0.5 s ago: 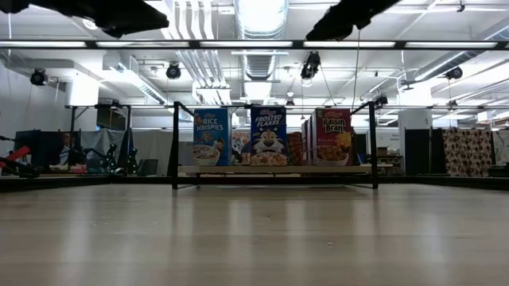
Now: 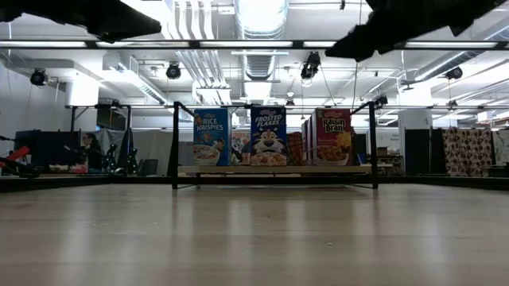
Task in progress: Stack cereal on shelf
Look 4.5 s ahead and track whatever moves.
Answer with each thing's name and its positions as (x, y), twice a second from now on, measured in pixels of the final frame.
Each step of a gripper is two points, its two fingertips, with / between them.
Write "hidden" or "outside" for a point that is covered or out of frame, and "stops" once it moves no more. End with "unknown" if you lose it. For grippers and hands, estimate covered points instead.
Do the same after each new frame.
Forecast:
robot's left gripper: (163, 19)/(161, 14) (148, 26)/(146, 20) (140, 31)/(138, 24) (134, 43)/(131, 37) (126, 45)/(122, 39) (127, 65)/(128, 60) stops
robot's right gripper: (334, 45)/(325, 52) (364, 42)/(354, 49) (381, 44)/(370, 51) (394, 41)/(381, 49) (411, 37)/(395, 44) (405, 69)/(390, 75) stops

